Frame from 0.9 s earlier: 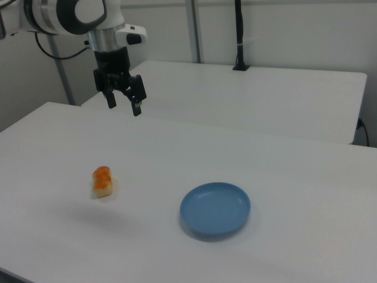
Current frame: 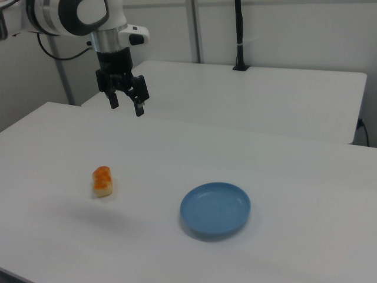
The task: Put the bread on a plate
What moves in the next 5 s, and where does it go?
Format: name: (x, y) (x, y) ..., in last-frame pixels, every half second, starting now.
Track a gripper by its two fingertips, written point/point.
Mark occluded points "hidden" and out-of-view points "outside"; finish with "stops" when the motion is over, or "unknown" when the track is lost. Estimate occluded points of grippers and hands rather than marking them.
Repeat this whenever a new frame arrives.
golden bread loaf: (103, 181) (103, 181) (103, 181) (103, 181) (103, 181) (102, 179) (101, 176) (100, 173) (125, 159) (157, 146) (180, 166)
gripper: (138, 115)/(116, 108) (137, 114)/(114, 108) (133, 116)/(104, 115) (117, 133)/(88, 136) (113, 155)/(85, 160) (114, 172)/(88, 178) (113, 181)/(97, 185) (105, 179)/(96, 181) (114, 151)/(104, 153) (163, 146)/(152, 146) (200, 164)/(189, 163)

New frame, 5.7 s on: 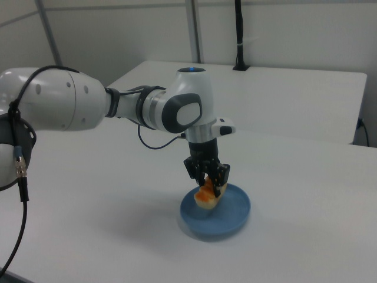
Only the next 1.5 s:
gripper: (216, 195)/(203, 192) (223, 194)/(199, 187) (195, 152)/(175, 144) (146, 128)/(125, 123)

